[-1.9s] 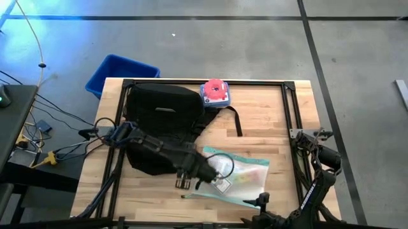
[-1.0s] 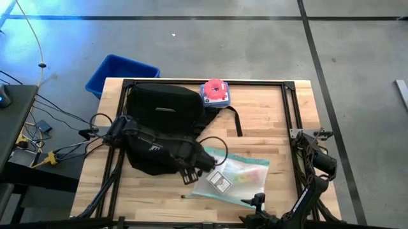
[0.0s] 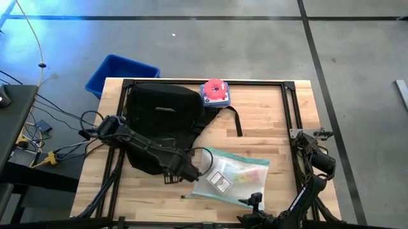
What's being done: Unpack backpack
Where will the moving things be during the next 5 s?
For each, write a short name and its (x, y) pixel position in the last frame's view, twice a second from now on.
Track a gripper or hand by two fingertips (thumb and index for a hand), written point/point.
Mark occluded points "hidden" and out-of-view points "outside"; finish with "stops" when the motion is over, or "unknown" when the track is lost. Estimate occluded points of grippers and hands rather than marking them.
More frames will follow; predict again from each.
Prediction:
black backpack: (164, 127) (168, 128) (181, 136) (184, 143) (185, 149) (184, 151) (184, 150) (184, 149) (185, 149) (187, 151) (187, 151)
clear zip pouch with teal trim: (231, 177) (233, 179) (238, 184) (248, 187) (251, 187) (252, 184) (251, 184) (241, 195) (238, 203) stops
robot's left gripper: (168, 154)/(169, 165) (164, 143)/(164, 148) (199, 137)/(199, 137) (197, 131)/(197, 131) (194, 141)/(194, 141) (192, 145)/(192, 145) (194, 143)/(194, 143) (202, 138)/(202, 138) (201, 139)/(201, 139) (199, 143)/(199, 143) (199, 143)/(199, 143)
robot's right gripper: (237, 216)/(238, 201) (237, 216)/(238, 201) (244, 222)/(246, 206) (243, 205)/(243, 189) (255, 203)/(254, 187) (252, 196)/(251, 181) (255, 187)/(256, 179) (229, 194)/(229, 193) (218, 184)/(218, 184) (243, 212)/(244, 202) (228, 213)/(232, 196)

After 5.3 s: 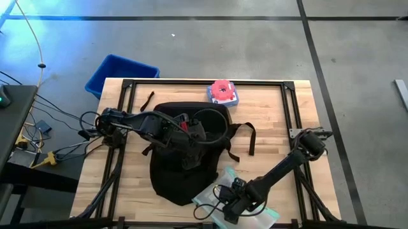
black backpack: (187, 151) (186, 148) (188, 151) (190, 154) (190, 154) (190, 154) (194, 154) (198, 154) (198, 148) (196, 140) (194, 136)
clear zip pouch with teal trim: (236, 203) (236, 198) (247, 193) (251, 190) (251, 190) (253, 188) (244, 193) (231, 200) (228, 187) (228, 170) (230, 159)
robot's left gripper: (199, 142)/(199, 142) (199, 142)/(199, 142) (200, 142)/(200, 142) (200, 142)/(200, 142) (200, 142)/(201, 142) (200, 142)/(200, 142) (200, 142)/(200, 142) (210, 138)/(210, 138) (212, 137)/(212, 137) (205, 156)/(205, 156) (205, 144)/(206, 149)
robot's right gripper: (226, 206)/(231, 191) (229, 198)/(231, 190) (244, 187)/(244, 187) (244, 185)/(244, 185) (251, 190)/(251, 185) (259, 195)/(258, 177) (256, 194)/(256, 184) (244, 212)/(243, 200) (225, 170)/(228, 160) (226, 155)/(230, 146) (215, 151)/(220, 143)

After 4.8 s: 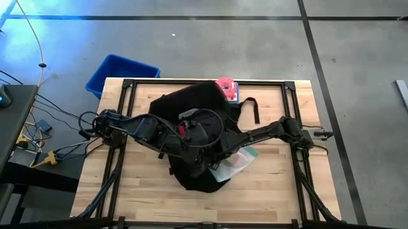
black backpack: (195, 135) (193, 138) (192, 141) (194, 147) (199, 152) (202, 152) (206, 152) (208, 151) (207, 151) (201, 150) (195, 149)
clear zip pouch with teal trim: (228, 159) (232, 158) (237, 159) (249, 167) (254, 170) (243, 165) (229, 159) (231, 158) (229, 159) (220, 163) (211, 167)
robot's left gripper: (207, 150)/(207, 151) (195, 140)/(197, 146) (193, 139)/(194, 144) (195, 100)/(196, 102) (169, 95)/(169, 95) (170, 130)/(170, 130) (171, 127)/(171, 127) (174, 152)/(174, 155) (195, 147)/(196, 156) (197, 148)/(198, 148) (198, 156)/(198, 157)
robot's right gripper: (216, 151)/(221, 142) (220, 152)/(224, 143) (225, 156)/(229, 147) (237, 166)/(240, 156) (241, 171)/(244, 161) (223, 163)/(227, 154) (221, 156)/(225, 147) (223, 157)/(227, 149) (223, 158)/(227, 149) (222, 159)/(225, 150) (203, 156)/(207, 147)

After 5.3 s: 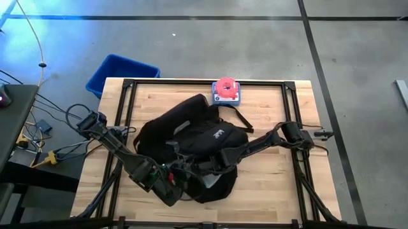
black backpack: (192, 148) (192, 152) (193, 156) (194, 157) (194, 157) (195, 157) (194, 156) (187, 154) (184, 155) (186, 156) (188, 157)
clear zip pouch with teal trim: (205, 169) (208, 173) (210, 176) hidden hidden hidden (204, 169) hidden (194, 172) hidden hidden
robot's left gripper: (194, 158)/(194, 158) (189, 158)/(189, 158) (189, 169)/(189, 169) (187, 176)/(187, 177) (185, 172)/(184, 179) (186, 163)/(186, 164) (184, 165)/(184, 165) (190, 168)/(190, 168) (172, 165)/(172, 165) (166, 176)/(166, 176) (167, 176)/(167, 176)
robot's right gripper: (193, 154)/(199, 139) (204, 166)/(208, 151) (209, 165)/(211, 150) (207, 160)/(210, 146) (212, 159)/(215, 145) (215, 168)/(217, 154) (234, 171)/(235, 157) (194, 176)/(196, 160) (220, 194)/(220, 178) (216, 185)/(220, 169) (235, 174)/(240, 164)

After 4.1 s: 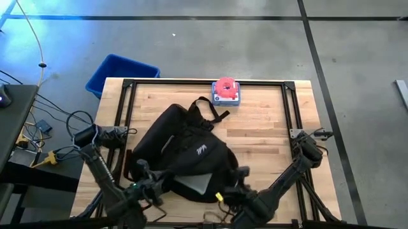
black backpack: (184, 156) (186, 157) (188, 157) (190, 158) (191, 157) (189, 155) (177, 145) (174, 148) stops
clear zip pouch with teal trim: (194, 172) hidden hidden hidden hidden hidden (184, 155) (183, 161) stops
round pink toy: (226, 88) (226, 88) (226, 88) (226, 88) (226, 88) (226, 88) (226, 88) (226, 88) (226, 88) (226, 88) (227, 96)
human hand: outside outside outside outside outside outside outside outside (250, 228)/(255, 223) (242, 219)/(248, 210) (241, 215)/(247, 206)
robot's left gripper: (169, 170)/(169, 170) (167, 176)/(167, 176) (167, 176)/(167, 176) (170, 175)/(170, 175) (203, 181)/(202, 189) (208, 168)/(207, 175) (185, 156)/(185, 156) (177, 163)/(177, 163) stops
robot's right gripper: (227, 186)/(229, 171) (214, 183)/(220, 168) (240, 170)/(243, 162) (236, 167)/(236, 167) (237, 170)/(237, 170) (239, 176)/(240, 176) (235, 182)/(235, 182) (239, 116)/(239, 115) (228, 96)/(230, 88) (222, 95)/(223, 86) (226, 93)/(227, 88)

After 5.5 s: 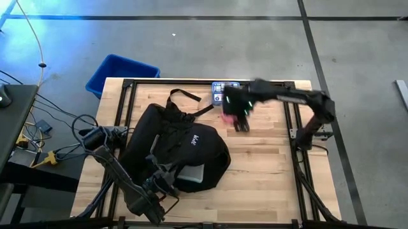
black backpack: (173, 149) (180, 149) (184, 155) (185, 156) stops
clear zip pouch with teal trim: (182, 162) (193, 162) (194, 166) stops
round pink toy: (231, 116) (217, 167) (191, 174) (195, 166) (197, 166) hidden hidden hidden hidden hidden hidden
robot's left gripper: (179, 160)/(179, 160) (181, 160)/(181, 160) (182, 163)/(182, 163) (177, 154)/(177, 154) (176, 159)/(176, 159) (199, 171)/(200, 175) (207, 103)/(208, 106) (203, 91)/(203, 91) (206, 95)/(206, 95) (202, 98)/(202, 98) (206, 103)/(206, 103)
robot's right gripper: (234, 124)/(233, 118) (226, 174)/(222, 167) (200, 177)/(194, 161) (232, 180)/(226, 169) (235, 118)/(238, 108) (235, 95)/(241, 88) (240, 95)/(247, 89) (234, 94)/(242, 92) (222, 95)/(230, 94) (222, 91)/(229, 90) (232, 99)/(241, 96)

